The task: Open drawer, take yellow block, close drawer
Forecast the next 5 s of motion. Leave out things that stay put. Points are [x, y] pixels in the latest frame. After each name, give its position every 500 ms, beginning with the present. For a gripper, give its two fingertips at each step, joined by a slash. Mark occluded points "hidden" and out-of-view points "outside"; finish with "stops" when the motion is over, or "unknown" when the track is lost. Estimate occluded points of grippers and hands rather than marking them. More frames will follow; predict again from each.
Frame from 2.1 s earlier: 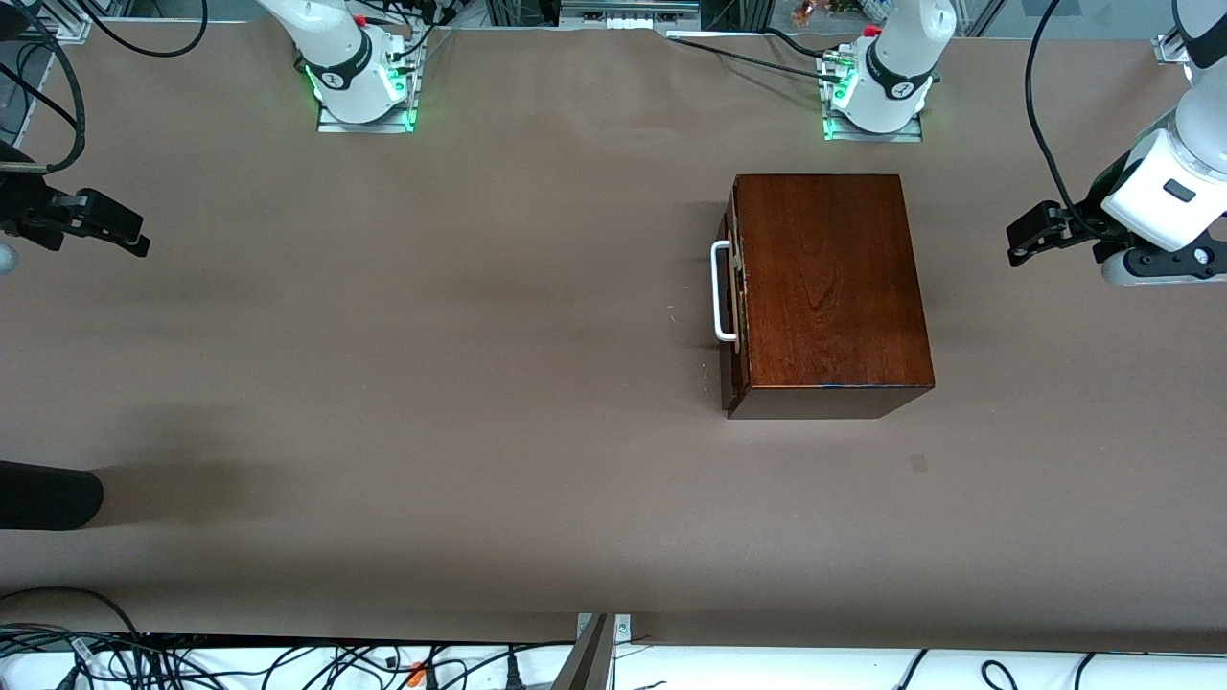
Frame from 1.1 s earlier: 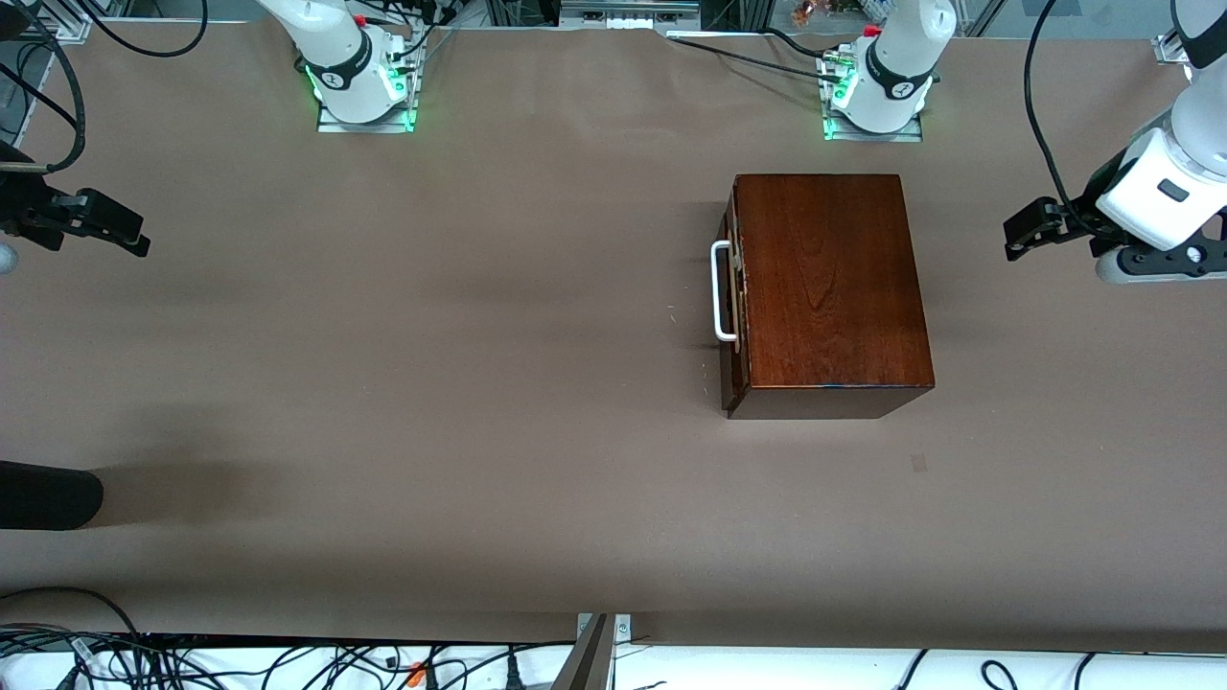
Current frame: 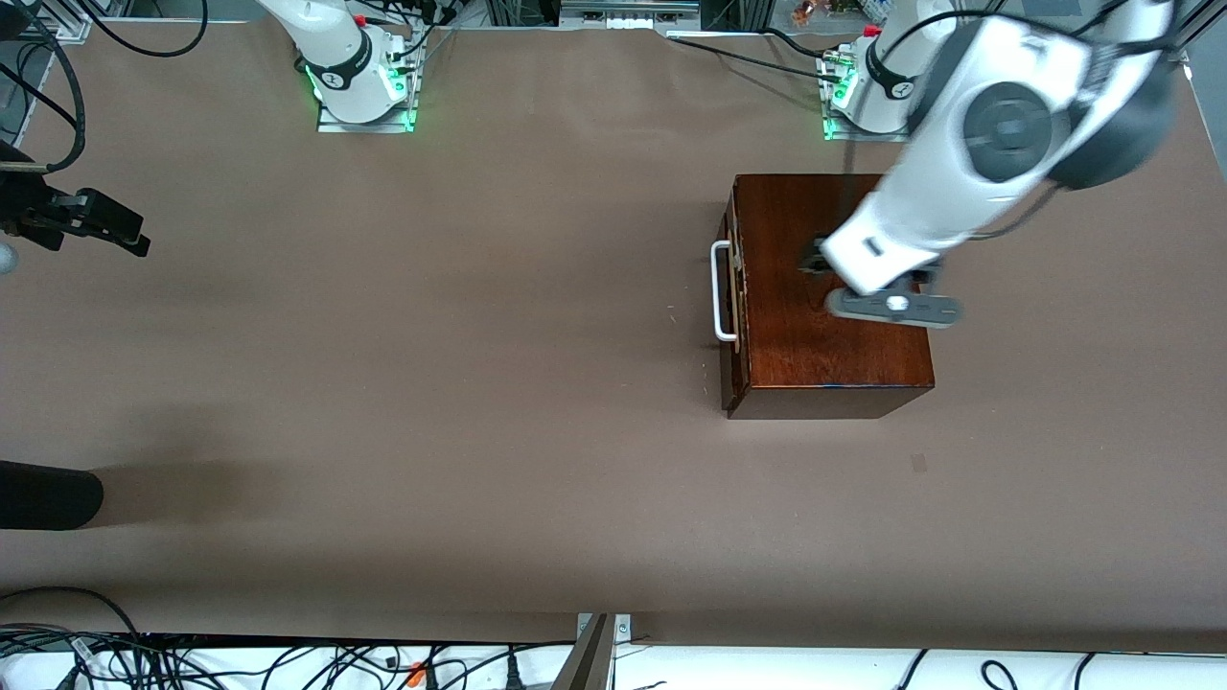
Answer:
wooden drawer with white handle: [809, 295] [809, 295] [809, 295] [809, 295] [809, 295] [809, 295] [797, 295] [782, 295] [766, 295] [749, 295] [734, 295]
yellow block: hidden hidden hidden hidden hidden hidden [748, 272] [739, 272] [724, 272] [707, 272] [692, 273]
robot's left gripper: [809, 273]/[877, 281] [681, 276]/[740, 286] [664, 266]/[719, 274] [678, 268]/[731, 274] [675, 272]/[727, 276] [671, 277]/[721, 280] [657, 280]/[707, 281] [639, 280]/[691, 282] [624, 279]/[675, 281] [605, 278]/[657, 280] [588, 277]/[641, 280]

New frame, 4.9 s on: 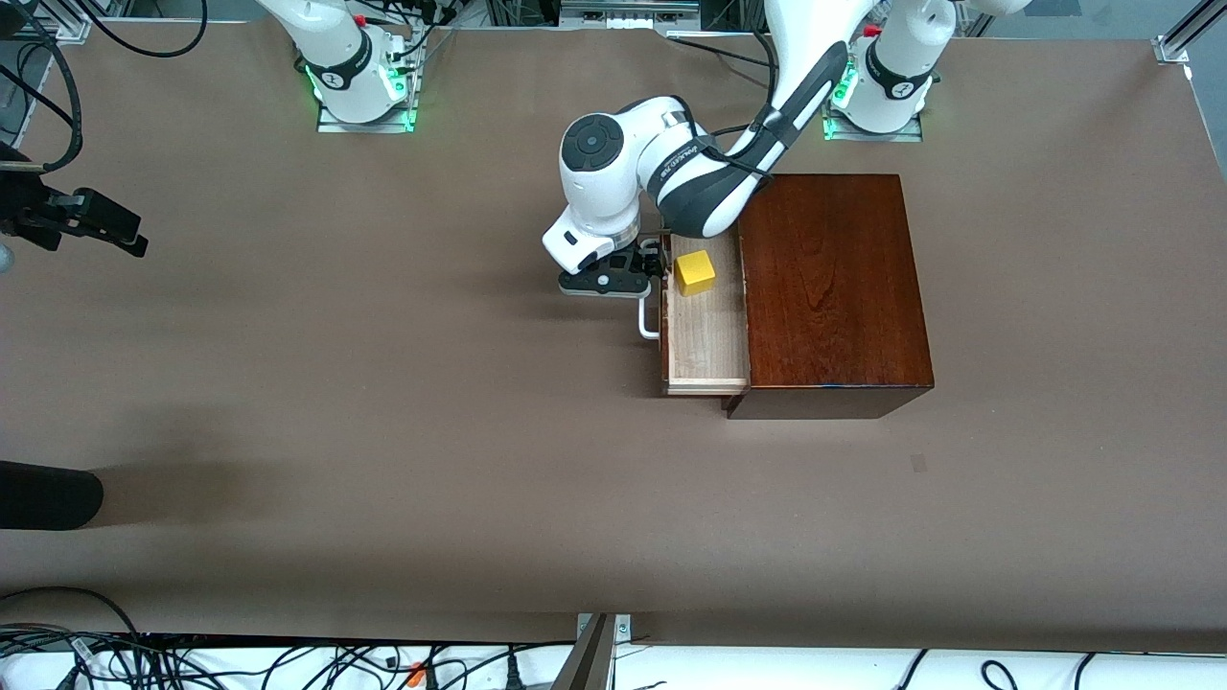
robot's left gripper: [591, 277]/[643, 280] [580, 276]/[634, 280] [606, 248]/[666, 248] [736, 269]/[808, 268] [885, 277]/[963, 282] [991, 288]/[1068, 291] [1006, 259]/[1082, 258] [1001, 252]/[1078, 252] stops
robot's right gripper: [60, 243]/[140, 249] [60, 243]/[140, 249] [76, 235]/[154, 245] [223, 199]/[284, 231] [398, 169]/[441, 219] [570, 164]/[591, 218] [664, 183]/[666, 236] [684, 217]/[682, 269] [674, 231]/[683, 281] [675, 242]/[688, 290] [674, 252]/[686, 298]

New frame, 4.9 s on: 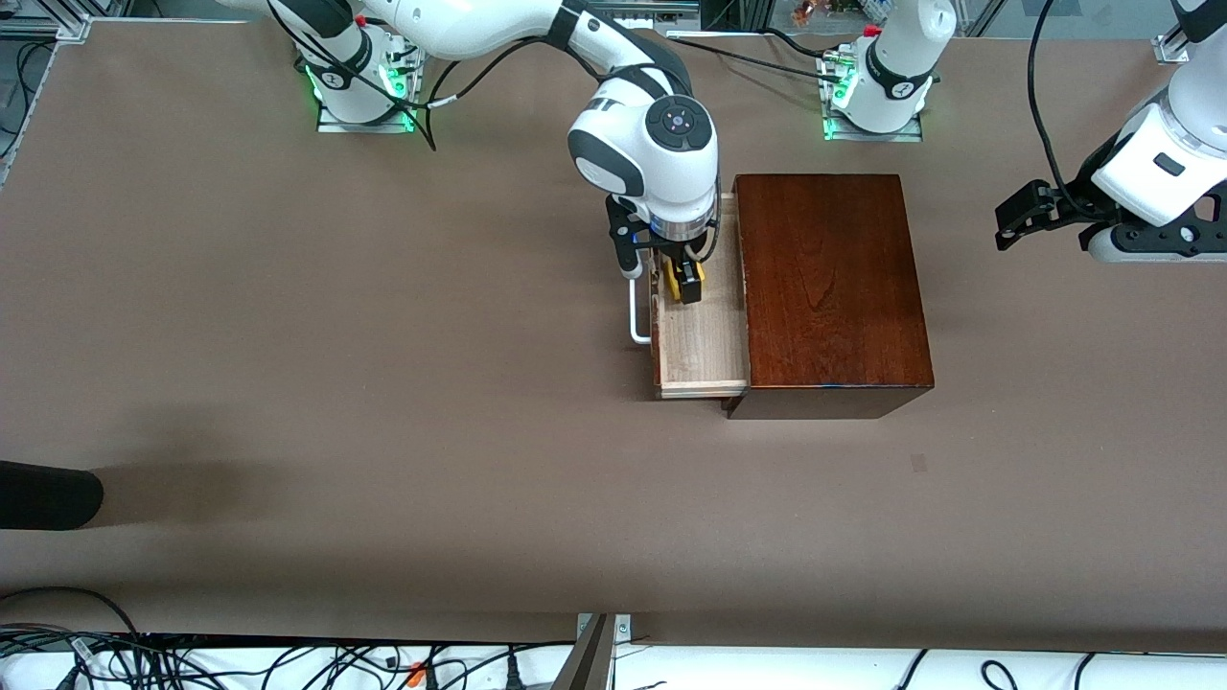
yellow block: [684, 274] [684, 268] [665, 262] [574, 274] [385, 285] [291, 271] [301, 283] [320, 299] stops
robot's left gripper: [1001, 242]/[1079, 242] [1001, 242]/[1078, 242] [1001, 241]/[1078, 242] [1001, 241]/[1078, 242] [995, 239]/[1072, 240] [915, 214]/[990, 228] [789, 198]/[849, 232] [671, 210]/[703, 261] [621, 218]/[628, 270] [609, 244]/[603, 292] [620, 262]/[610, 309]
robot's right gripper: [674, 250]/[686, 297] [679, 264]/[686, 291] [683, 235]/[688, 266] [563, 257]/[581, 289] [355, 277]/[387, 300] [271, 267]/[304, 276] [287, 288]/[316, 289] [305, 301]/[332, 302] [284, 311]/[332, 313] [236, 285]/[290, 286] [153, 240]/[215, 243]

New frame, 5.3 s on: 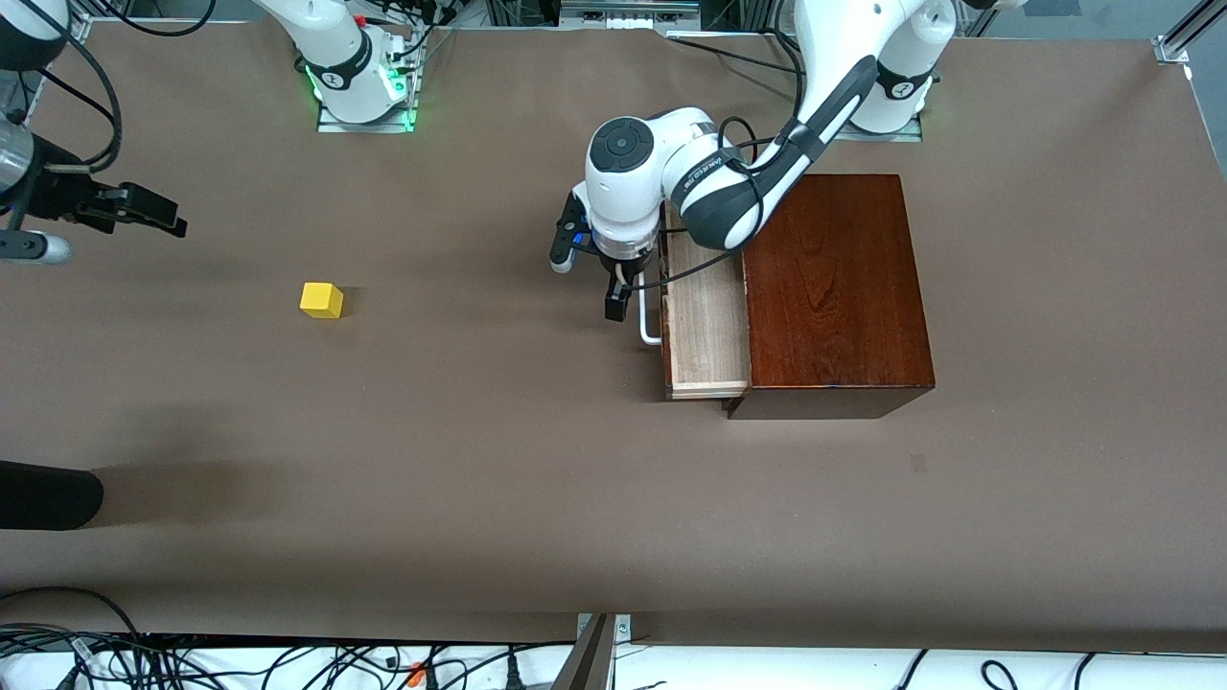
wooden drawer with white handle: [736, 295] [769, 295] [801, 295] stops
robot's left gripper: [632, 269]/[620, 315] [662, 275]/[650, 324] [695, 287]/[684, 337] [705, 285]/[695, 337] [676, 266]/[676, 321] [777, 260]/[820, 312] [922, 284]/[993, 315] [1024, 264]/[1105, 267] [1023, 251]/[1103, 252] stops
robot's right gripper: [116, 227]/[181, 231] [112, 231]/[184, 233] [104, 235]/[177, 238] [102, 251]/[175, 255] [100, 247]/[174, 252] [102, 237]/[176, 242] stops

